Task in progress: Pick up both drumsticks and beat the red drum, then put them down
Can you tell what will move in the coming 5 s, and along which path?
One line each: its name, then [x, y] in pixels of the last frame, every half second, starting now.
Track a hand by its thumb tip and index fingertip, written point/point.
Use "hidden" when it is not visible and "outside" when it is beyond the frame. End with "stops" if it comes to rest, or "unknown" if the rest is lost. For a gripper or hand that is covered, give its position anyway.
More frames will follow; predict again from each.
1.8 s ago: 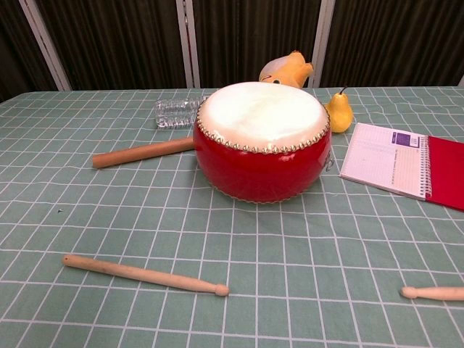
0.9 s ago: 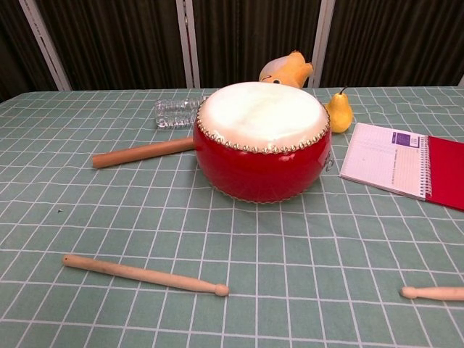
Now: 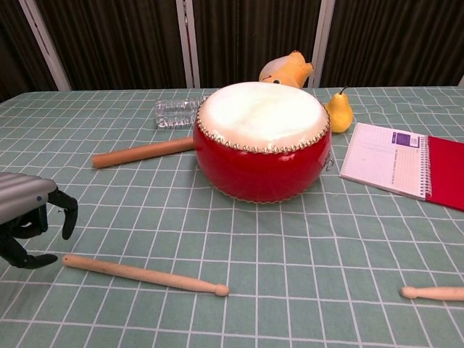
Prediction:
wooden drumstick: [145, 276] [145, 276] [141, 271] [86, 175] [55, 137] [54, 137] [55, 137] [55, 136] [55, 135] [55, 135] [62, 118]
wooden drumstick: [438, 294] [438, 294] [438, 294] [438, 294] [438, 294] [438, 294] [438, 294] [438, 294] [438, 292] [434, 282] [430, 210]
left robot hand: [56, 258]/[65, 237] [92, 276]/[102, 255] [94, 269]/[97, 254] [32, 183]/[30, 168] outside outside outside outside outside outside outside

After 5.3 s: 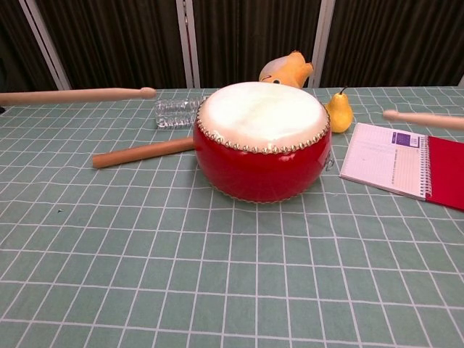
wooden drumstick: [72, 96] [122, 57] [183, 44] [216, 49] [226, 82] [200, 83] hidden hidden hidden hidden [218, 76]
wooden drumstick: [434, 120] [428, 60] [423, 53] [425, 31] [428, 45] [420, 42] [384, 41] [354, 74] [368, 91] [383, 73] [407, 77]
left robot hand: [4, 110]/[2, 91] [69, 66]/[66, 48] [135, 52]/[133, 34] [177, 57]/[176, 39] [188, 86]/[189, 70] [164, 86]/[163, 70] outside outside outside outside [180, 78]/[182, 63]
right robot hand: outside outside outside outside outside outside outside [400, 83]/[401, 67] [412, 94]/[411, 79] [428, 75]/[431, 58] outside

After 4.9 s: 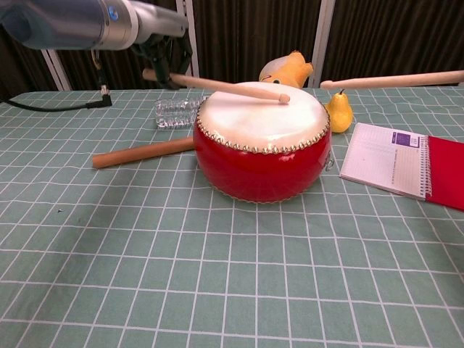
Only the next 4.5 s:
wooden drumstick: [216, 86] [227, 34] hidden hidden hidden hidden [170, 154] [149, 202] [157, 203] [156, 206]
wooden drumstick: [406, 80] [409, 65] [387, 50] [384, 89] [400, 97] [418, 114] [431, 187] [431, 234] [431, 260] [431, 260]
left robot hand: [178, 88]/[181, 73] [187, 39]/[185, 24] outside outside outside outside [120, 162]/[119, 146] [109, 205]/[109, 191] [79, 231]/[110, 183] outside
right robot hand: outside outside [421, 58]/[425, 40] [427, 100]/[427, 84] outside outside outside outside outside outside

